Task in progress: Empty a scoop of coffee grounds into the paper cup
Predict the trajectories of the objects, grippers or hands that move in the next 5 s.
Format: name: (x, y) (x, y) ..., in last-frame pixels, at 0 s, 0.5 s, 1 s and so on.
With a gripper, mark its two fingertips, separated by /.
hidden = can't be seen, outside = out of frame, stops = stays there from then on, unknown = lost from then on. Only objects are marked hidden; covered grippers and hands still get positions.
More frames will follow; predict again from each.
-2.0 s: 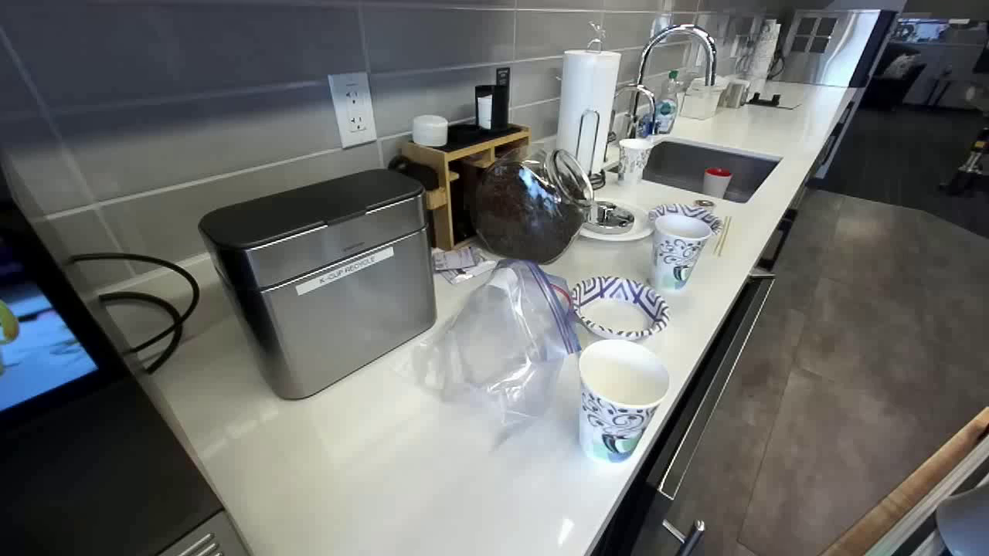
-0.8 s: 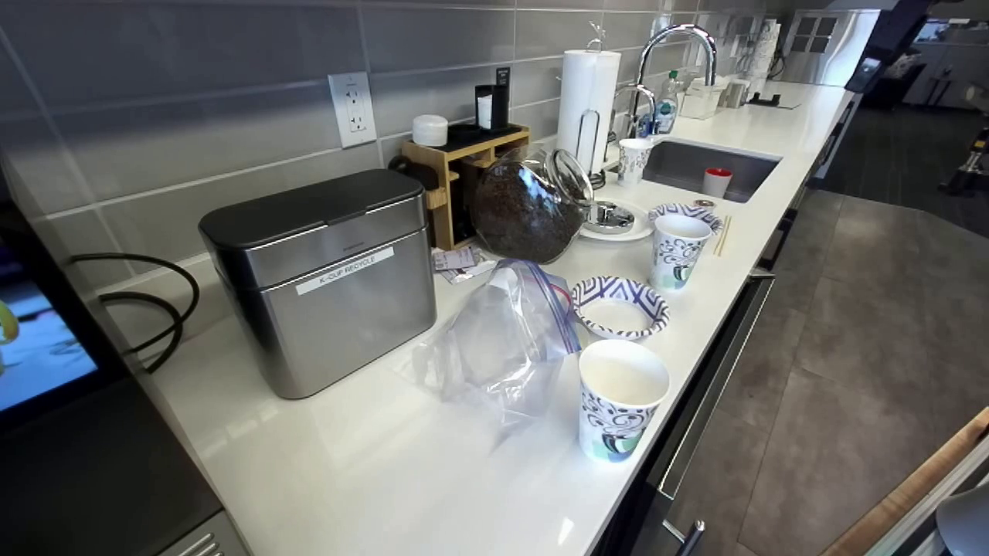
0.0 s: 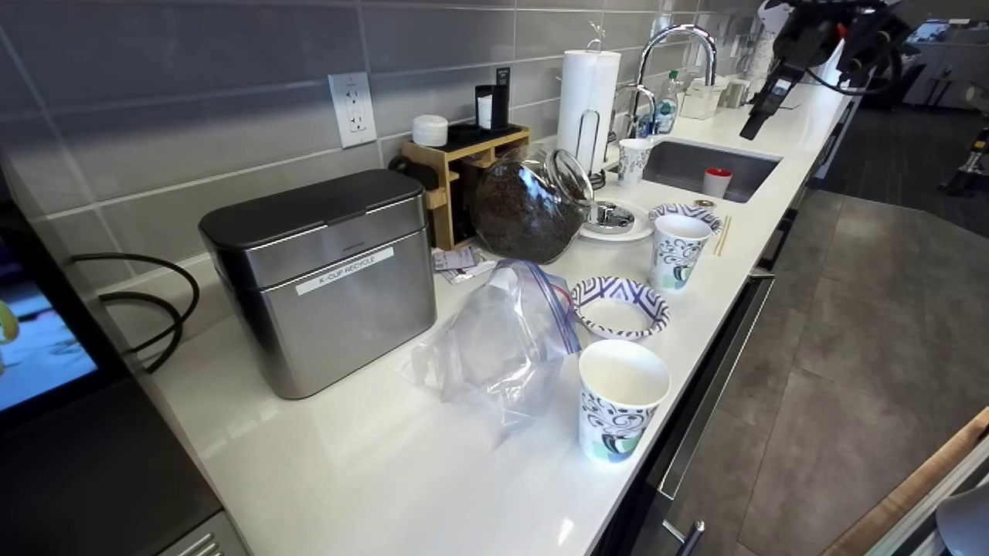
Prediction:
gripper: (744, 137)/(763, 114) (729, 146)/(748, 121) (696, 169)/(708, 139) (653, 187)/(659, 158) (624, 199)/(625, 171) (607, 202)/(607, 172) (598, 208)/(597, 176) (593, 212)/(591, 189) (602, 215)/(599, 184) (601, 215)/(600, 198) (599, 211)/(599, 209)

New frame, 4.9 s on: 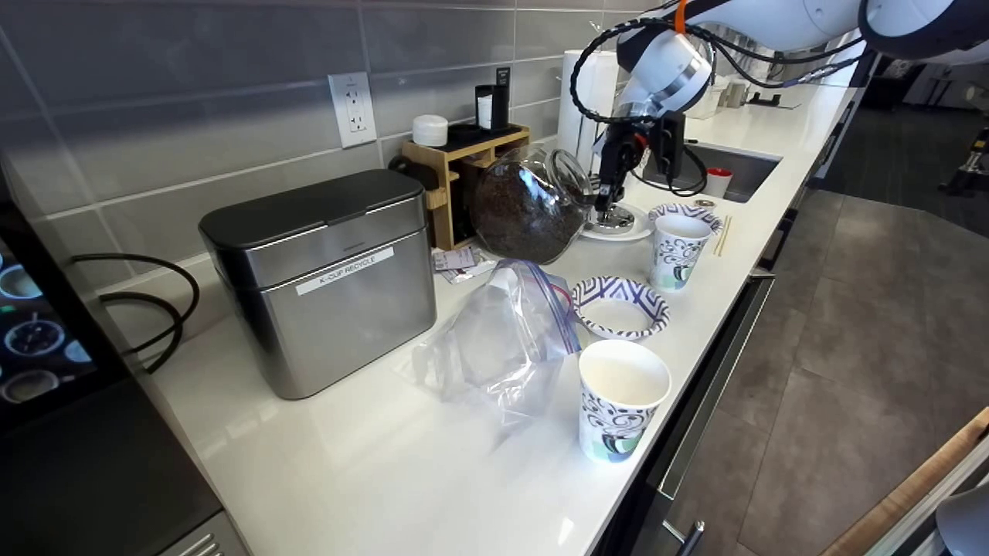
metal coffee scoop: (562, 195) (565, 190) (574, 181) (568, 184) (559, 189) (554, 193) (549, 194) (549, 191) (552, 186) (565, 178) (588, 168)
gripper: (600, 210)/(599, 209) (603, 206)/(603, 204) (610, 185)/(610, 184) (606, 190)/(605, 188) (597, 198)/(597, 197) (591, 199)/(590, 198) (584, 199)/(583, 198) (581, 194)/(580, 193) (580, 190)/(579, 189) (594, 181)/(594, 179) (620, 169)/(620, 167)

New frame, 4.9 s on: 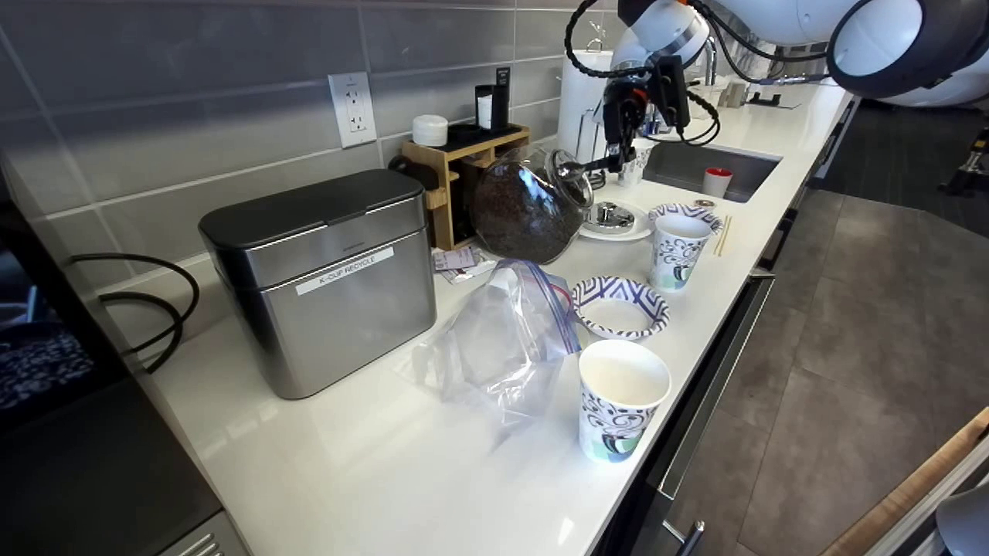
metal coffee scoop: (581, 168) (609, 165) (636, 162) (669, 162) (683, 173) (690, 186) (696, 192) (700, 194) stops
gripper: (613, 171)/(612, 169) (639, 164)/(639, 163) (672, 161)/(671, 159) (713, 161)/(714, 160) (726, 174)/(727, 172) (727, 189)/(728, 188) (735, 195)/(736, 194) (738, 197)/(739, 196) stops

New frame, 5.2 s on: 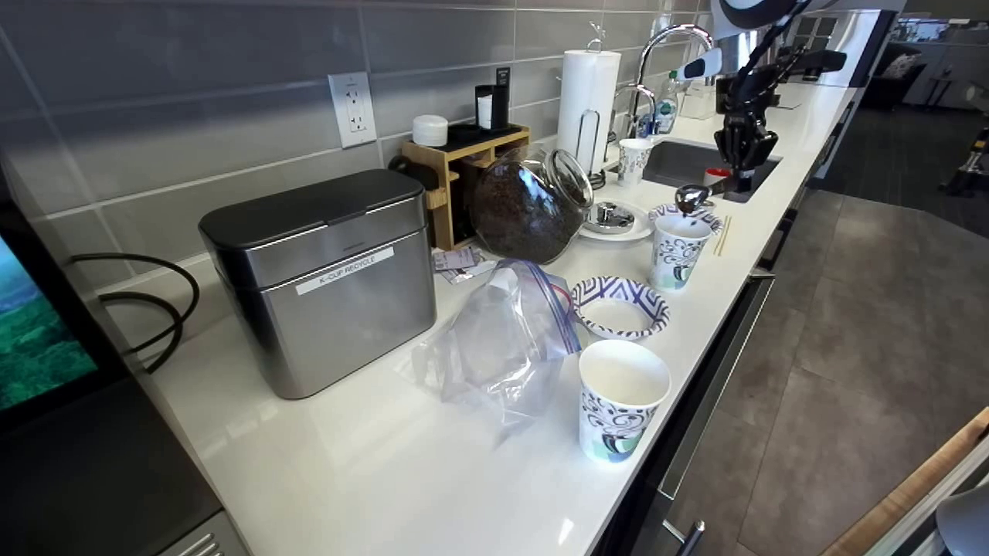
metal coffee scoop: (703, 193) (698, 188) (695, 185) (695, 184) (703, 181) (707, 179) (708, 176) (698, 169) (680, 165) (667, 165) (658, 168)
gripper: (739, 191)/(741, 191) (733, 187)/(734, 188) (729, 183)/(730, 184) (733, 183)/(734, 184) (740, 180)/(741, 181) (745, 181)/(746, 182) (743, 183)/(745, 184) (731, 178)/(732, 179) (717, 173)/(718, 172) (705, 172)/(706, 172) (697, 175)/(698, 175)

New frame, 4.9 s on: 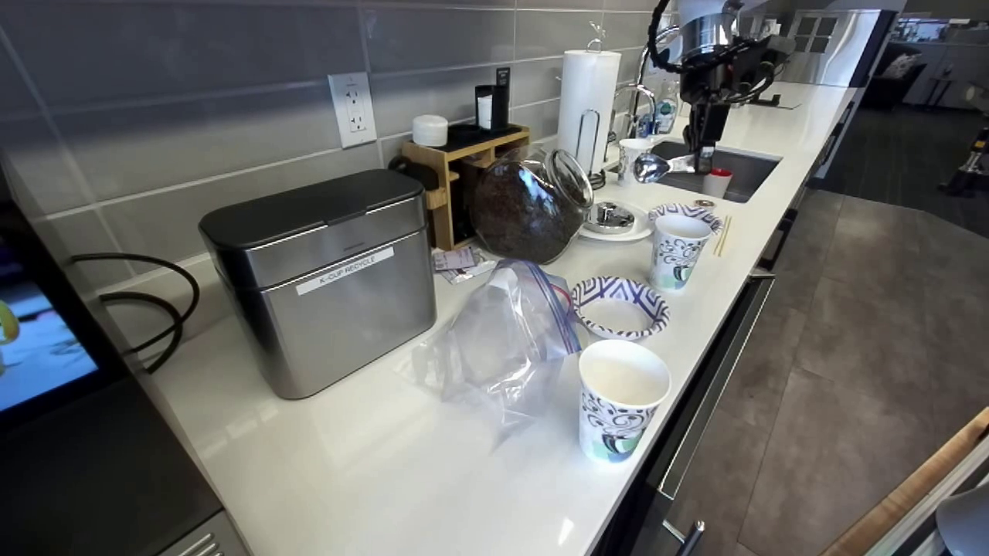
metal coffee scoop: (663, 167) (630, 175) (600, 179) (585, 181) (573, 183) (561, 186) (554, 190) (552, 191) (550, 193) (553, 194) (559, 196)
gripper: (701, 175)/(702, 174) (665, 184)/(666, 183) (633, 184)/(634, 183) (610, 184)/(610, 183) (599, 185)/(599, 185) (592, 188)/(592, 188) (586, 190)/(586, 190) (581, 190)/(581, 189) (580, 189)/(578, 187) (580, 187)/(578, 186) (589, 186)/(589, 186)

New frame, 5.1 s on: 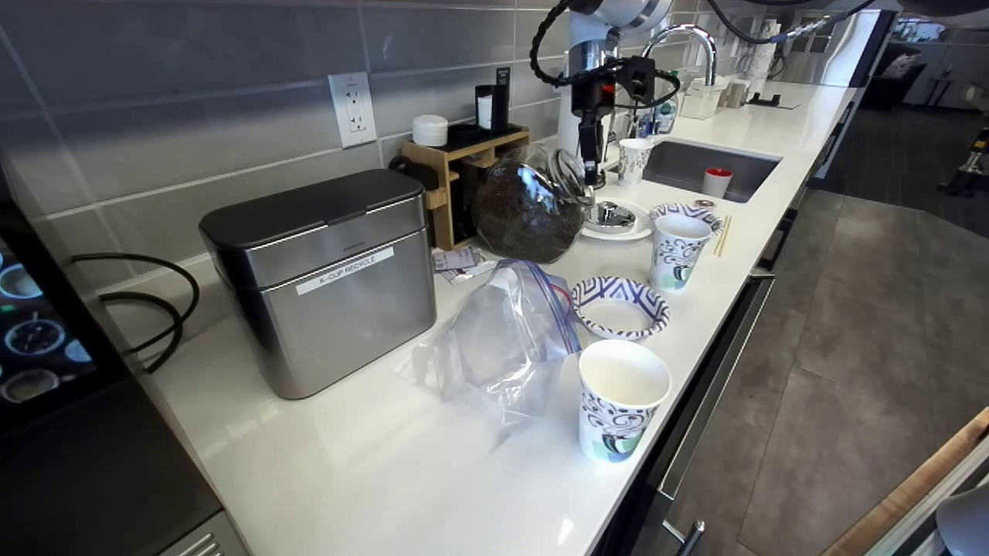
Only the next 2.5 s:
gripper: (590, 186)/(590, 185) (597, 174)/(597, 174) (590, 170)/(589, 170) (603, 169)/(600, 168) (631, 147)/(627, 146) (663, 126)/(659, 125)

